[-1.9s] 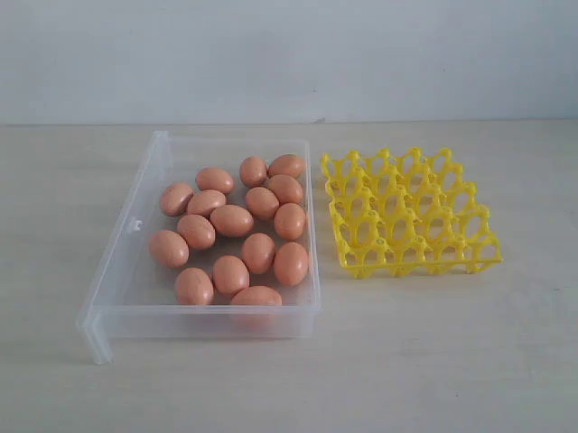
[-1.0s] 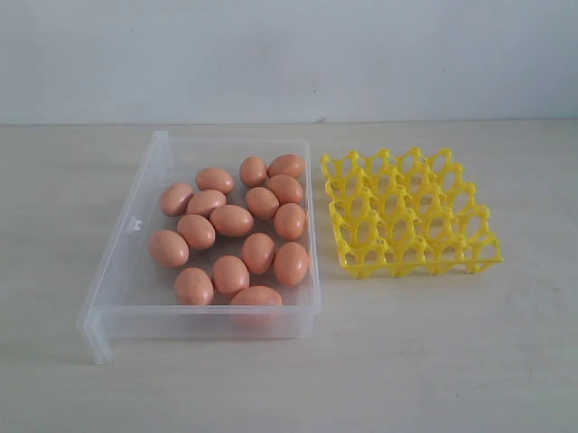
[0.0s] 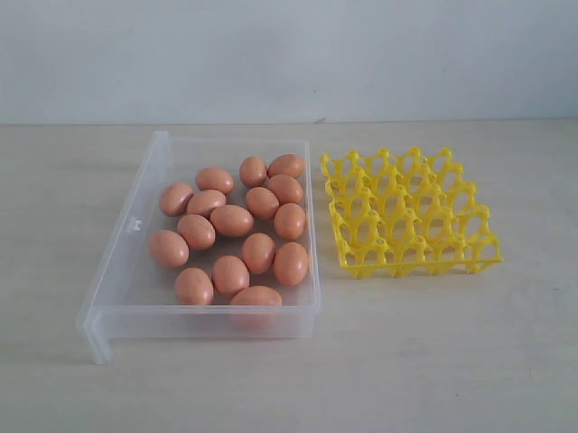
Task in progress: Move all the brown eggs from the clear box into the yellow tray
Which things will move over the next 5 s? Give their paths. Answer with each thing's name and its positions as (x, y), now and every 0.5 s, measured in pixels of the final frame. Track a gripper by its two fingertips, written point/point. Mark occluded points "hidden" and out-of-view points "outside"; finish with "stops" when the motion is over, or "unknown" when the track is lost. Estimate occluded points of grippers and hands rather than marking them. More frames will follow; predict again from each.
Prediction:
robot's left gripper: outside outside (102, 255)/(104, 261) outside outside stops
robot's right gripper: outside outside outside outside outside outside outside outside (444, 64)/(444, 64) (290, 173)/(290, 173) (271, 96)/(271, 96)

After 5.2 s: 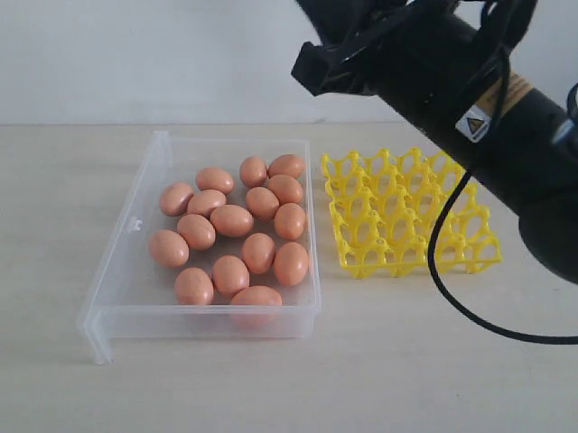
robot's right gripper: outside (270, 127)/(273, 123) (260, 197)/(281, 171) (225, 207)/(236, 174) (221, 221)/(234, 178) (212, 215)/(227, 173) (214, 226)/(229, 187) (213, 226)/(231, 189) (219, 239)/(235, 203) (203, 212)/(220, 190) (200, 171)/(223, 157)

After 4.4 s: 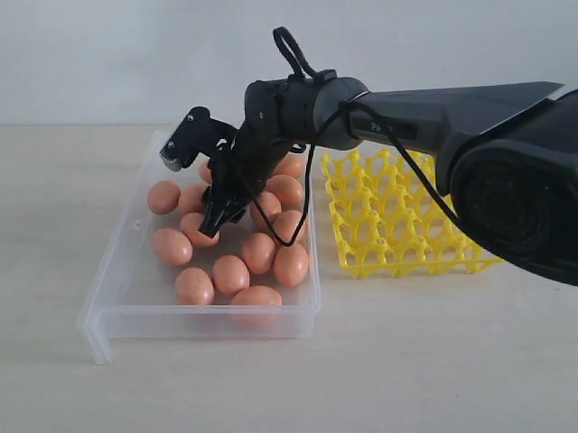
brown egg: hidden hidden (230, 116) (272, 104) (341, 84) (391, 75) (364, 109) (338, 144) (343, 148) (343, 158) (343, 160)
robot's right gripper: (209, 216)/(224, 193) (199, 179)/(222, 165) (181, 163)/(200, 146) (307, 84)/(333, 71) (364, 18)/(398, 14) (370, 85)/(390, 75) (350, 135)/(363, 123) (319, 151)/(332, 139) (326, 157)/(341, 147) (323, 156)/(344, 143) (319, 75)/(336, 63)

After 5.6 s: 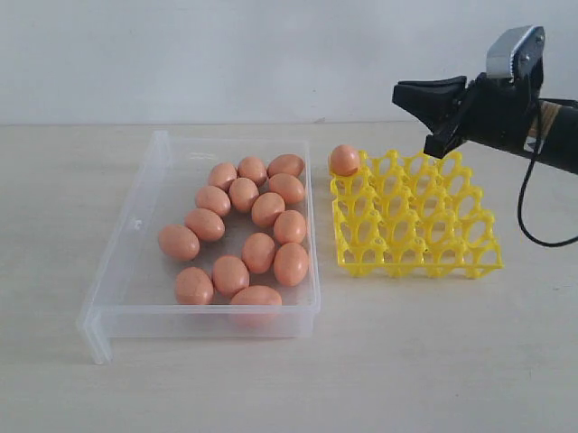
brown egg: (268, 209) (268, 209) (268, 209) (268, 209) (268, 209) (268, 209) (268, 209) (266, 209) (261, 204) (257, 200) (244, 192)
clear plastic box: (213, 238) (213, 238) (213, 238) (213, 238) (213, 238) (213, 238) (213, 238) (221, 238) (225, 237) stops
robot's right gripper: (393, 92)/(393, 92) (280, 200)/(295, 174) (239, 148)/(270, 136) (222, 64)/(222, 64) (288, 158)/(301, 150) (269, 195)/(298, 186) (261, 220)/(292, 214) (269, 216)/(300, 212) (265, 218)/(296, 215) (265, 214)/(293, 210) (256, 203)/(280, 194)

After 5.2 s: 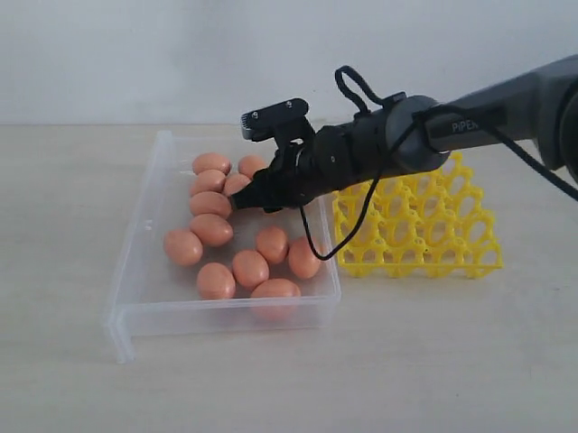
brown egg: (238, 189) (236, 189) (236, 190) (236, 189) (236, 186) (259, 177) (314, 159) (369, 142) (384, 141) (387, 144) (377, 147)
robot's right gripper: (256, 195)/(279, 186) (277, 172)/(277, 171) (241, 137)/(267, 126) (244, 188)/(277, 173) (245, 195)/(272, 183) (241, 181)/(266, 169) (305, 103)/(335, 93) (366, 130)/(385, 118) (379, 137)/(396, 127) (375, 145)/(391, 137) (352, 146)/(369, 136)

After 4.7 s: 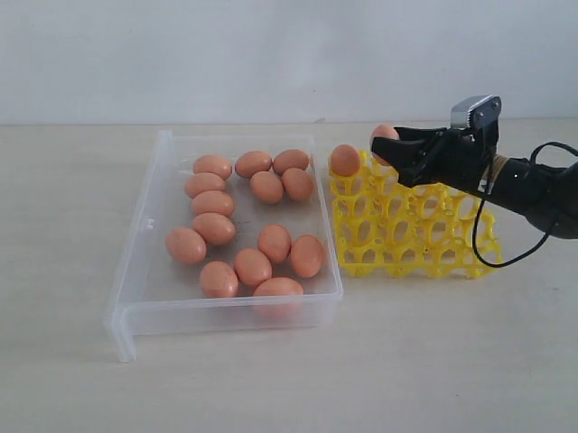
brown egg: (385, 145) (377, 148) (379, 151) (381, 154) stops
robot's right gripper: (371, 144)/(388, 135) (355, 144)/(372, 135) (365, 147)/(382, 138) (369, 152)/(387, 144) (365, 145)/(393, 135) (375, 72)/(385, 67) (390, 135)/(391, 135) (378, 172)/(378, 172) (375, 114)/(375, 113) (401, 121)/(402, 120) (496, 114)/(496, 114)

